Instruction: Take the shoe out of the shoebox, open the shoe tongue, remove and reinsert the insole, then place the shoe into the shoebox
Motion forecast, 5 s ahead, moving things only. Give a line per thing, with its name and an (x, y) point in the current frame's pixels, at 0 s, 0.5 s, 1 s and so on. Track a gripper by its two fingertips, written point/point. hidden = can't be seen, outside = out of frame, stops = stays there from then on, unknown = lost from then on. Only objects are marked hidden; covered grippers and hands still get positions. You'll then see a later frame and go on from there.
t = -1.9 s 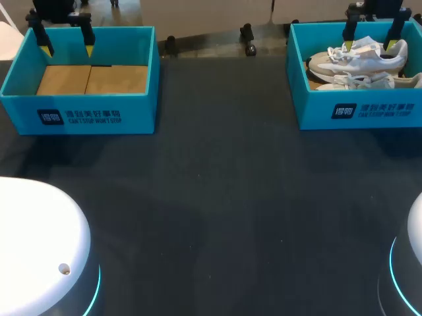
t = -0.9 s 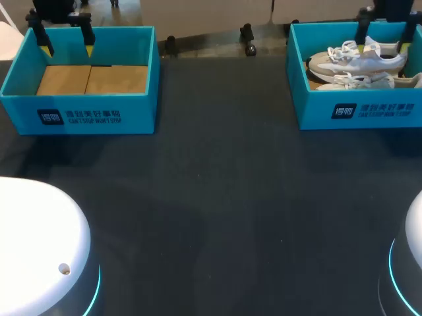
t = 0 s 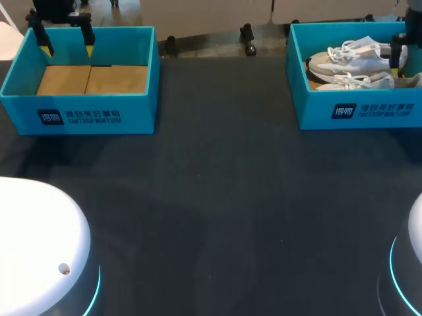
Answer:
white sneaker: (370, 89) (370, 89) (370, 89) (370, 89) (370, 89) (370, 87) (369, 86) (369, 84) (375, 71) (377, 54) (377, 39)
robot's right gripper: (397, 76)/outside (397, 75)/outside (398, 78)/outside (404, 83)/outside (407, 84)/outside (405, 92)/outside (411, 95)/outside (417, 94)/(421, 93) outside outside outside

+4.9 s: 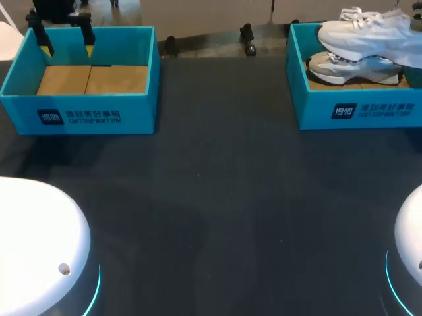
white sneaker: (377, 39) (377, 40) (359, 39) (330, 58) (301, 77) (273, 98) (247, 129) (224, 154) (219, 162) (216, 171) (220, 186)
robot's right gripper: outside outside (420, 41)/outside (394, 52)/(398, 51) (364, 66)/(368, 66) (337, 94)/(341, 93) (311, 124)/(316, 124) (290, 155)/(294, 155) (287, 157)/(291, 156) (281, 162)/(285, 161) (283, 178)/(286, 177)

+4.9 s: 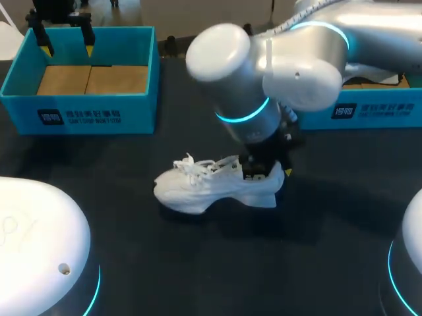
white sneaker: (220, 185) (223, 190) stops
robot's right gripper: (282, 175)/(286, 174) (285, 180)/(288, 179) (282, 183)/(290, 181) (268, 180)/(302, 171) (263, 172)/(296, 156) (262, 171)/(288, 146) (269, 175)/(282, 145) (271, 172)/(283, 141) (287, 181)/(291, 149) (294, 192)/(295, 159) (300, 195)/(299, 164)

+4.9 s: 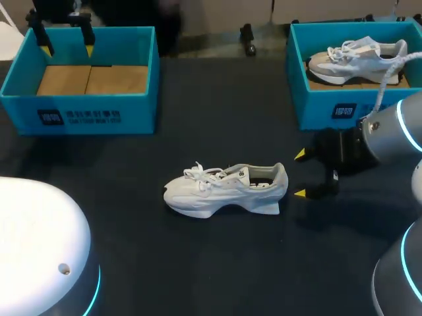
robot's left gripper: (54, 55)/(88, 54) (54, 55)/(88, 54) (54, 55)/(88, 54) (54, 55)/(88, 54) (54, 55)/(88, 54) (54, 55)/(88, 54) (54, 55)/(88, 54) (54, 55)/(88, 54) (54, 57)/(89, 56) (64, 78)/(100, 76) (84, 107)/(122, 105)
robot's right gripper: (298, 194)/(298, 163) (298, 197)/(298, 167) (286, 198)/(287, 167) (276, 199)/(276, 169) (268, 204)/(269, 175) (267, 206)/(268, 179) (268, 203)/(267, 178) stops

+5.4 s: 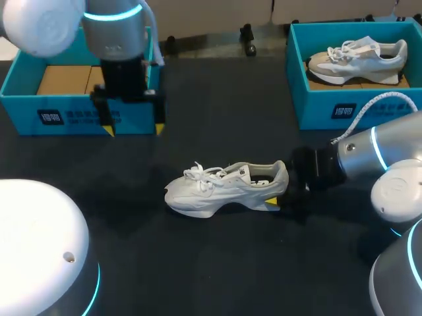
robot's left gripper: (116, 133)/(155, 130) (152, 154)/(192, 153) (185, 161)/(224, 163) (210, 164)/(247, 167) (215, 168)/(250, 173) (218, 172)/(253, 178) (212, 174)/(245, 179) (202, 168)/(233, 171) (205, 172)/(211, 173) (182, 170)/(184, 170) (166, 181)/(178, 182)

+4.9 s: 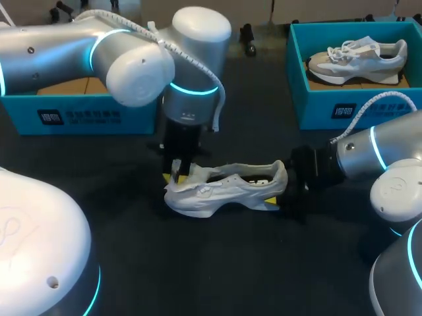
robot's left gripper: (170, 180)/(176, 180) (152, 176)/(184, 181) (161, 154)/(193, 164) (172, 129)/(195, 148) (203, 133)/(209, 153) (216, 148)/(216, 149) (217, 149)/(217, 150) (236, 162)/(236, 162) (247, 175)/(247, 175) (245, 183)/(245, 184) (243, 190)/(243, 191)

